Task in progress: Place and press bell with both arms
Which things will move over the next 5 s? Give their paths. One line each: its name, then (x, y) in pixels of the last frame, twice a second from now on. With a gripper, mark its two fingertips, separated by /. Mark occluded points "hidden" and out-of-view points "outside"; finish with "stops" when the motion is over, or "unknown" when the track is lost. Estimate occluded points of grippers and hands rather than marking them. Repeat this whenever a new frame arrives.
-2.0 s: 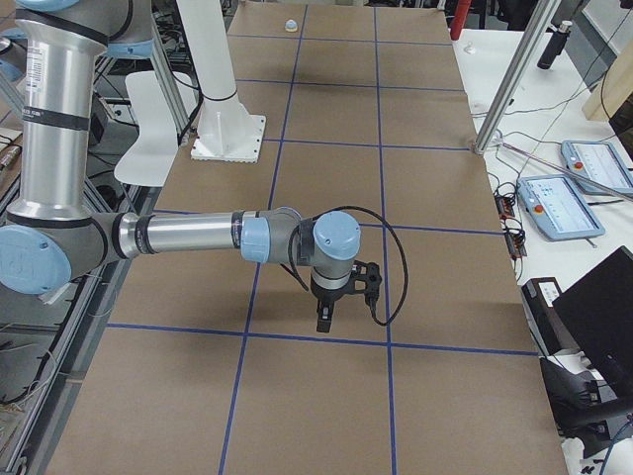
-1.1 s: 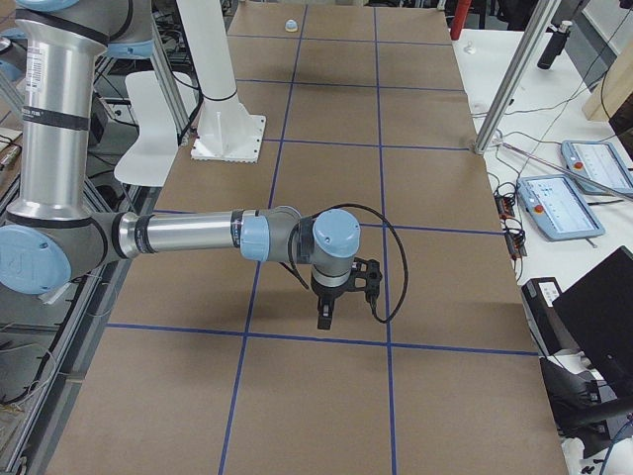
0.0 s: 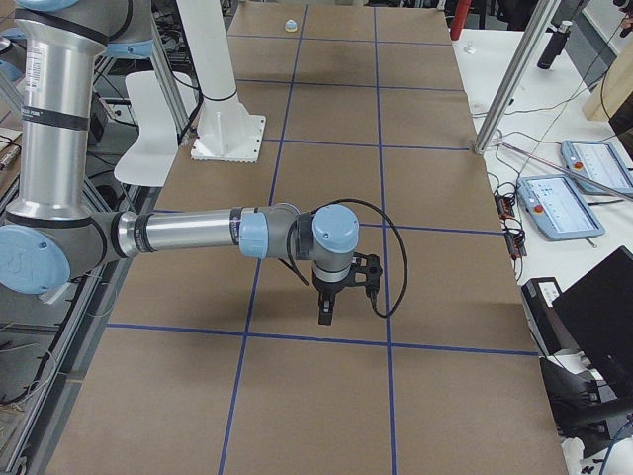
robot's left gripper: outside outside outside outside/(321, 0) outside outside outside outside outside (306, 2)/(322, 4) (306, 11)/(321, 12)

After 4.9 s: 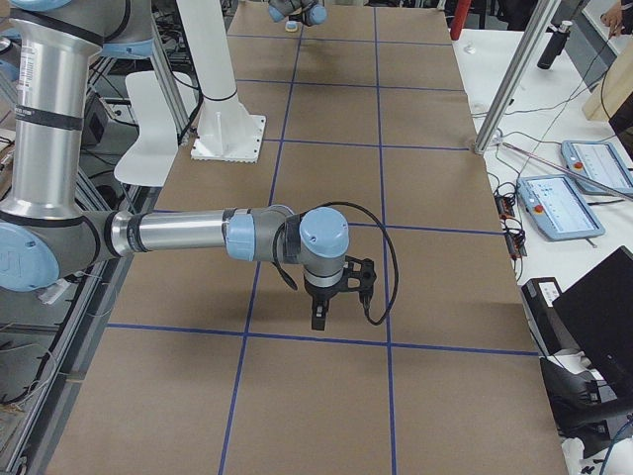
robot's left gripper: (306, 10)/(322, 11) (304, 16)/(320, 16) (302, 16)/(318, 16) (300, 17)/(315, 16) (299, 16)/(313, 16) (300, 15)/(310, 15) (299, 10)/(309, 10) (300, 0)/(311, 3) outside outside/(373, 2) (390, 6)/(398, 15)

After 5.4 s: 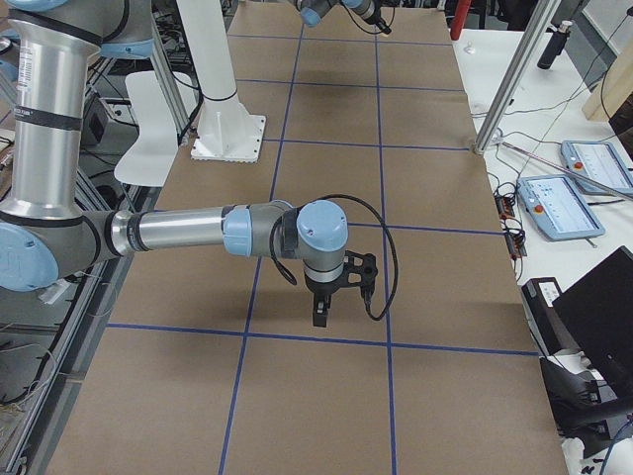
small blue and white bell: hidden hidden (363, 84) (355, 104) (351, 120) (352, 128) (353, 136) (354, 138) (352, 139) (349, 140) hidden
robot's left gripper: (397, 27)/(402, 36) (388, 54)/(390, 63) (373, 77)/(371, 85) (368, 98)/(363, 105) (366, 115)/(359, 122) (368, 125)/(361, 132) (368, 127)/(362, 135) (369, 128)/(362, 136) (368, 129)/(362, 137) (369, 124)/(359, 134) (382, 114)/(372, 123)
robot's right gripper: (327, 284)/(323, 319) (329, 278)/(327, 312) (332, 270)/(331, 303) (332, 264)/(331, 298) (333, 263)/(332, 297) (333, 263)/(332, 296) (333, 263)/(332, 296) (333, 263)/(332, 297) (333, 263)/(333, 296) (334, 262)/(334, 295) (344, 253)/(346, 286)

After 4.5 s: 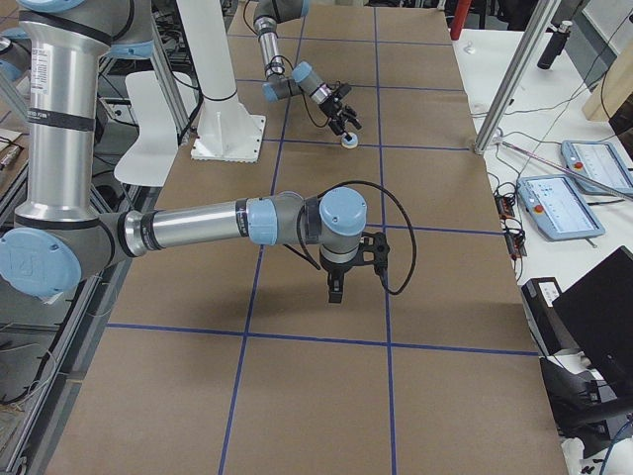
robot's left gripper: (369, 124)/(359, 134) (382, 114)/(373, 123) (405, 94)/(399, 104) (415, 47)/(409, 58) (414, 13)/(407, 26) outside/(401, 7) outside/(392, 5) stops
robot's right gripper: (335, 261)/(335, 295) (344, 253)/(346, 286) (368, 219)/(368, 250) (380, 174)/(379, 200) (371, 152)/(371, 176) (356, 135)/(354, 155) (343, 125)/(339, 143) (340, 124)/(336, 141) (351, 120)/(347, 135) (356, 127)/(353, 134) (354, 131)/(354, 131)

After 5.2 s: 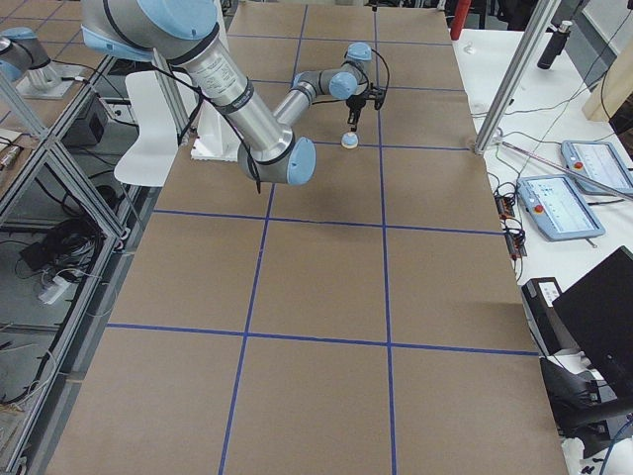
robot's left gripper: outside/(389, 5) outside/(389, 5) outside/(389, 4) outside/(389, 4) outside/(390, 2) outside outside outside outside outside outside
robot's right gripper: (353, 131)/(353, 131) (351, 135)/(351, 135) (351, 137)/(351, 137) (358, 125)/(358, 125) (364, 110)/(361, 123) (361, 136)/(362, 153) (364, 181)/(370, 201) (356, 238)/(365, 265) (344, 275)/(350, 306) (336, 295)/(339, 328) (332, 297)/(333, 331)

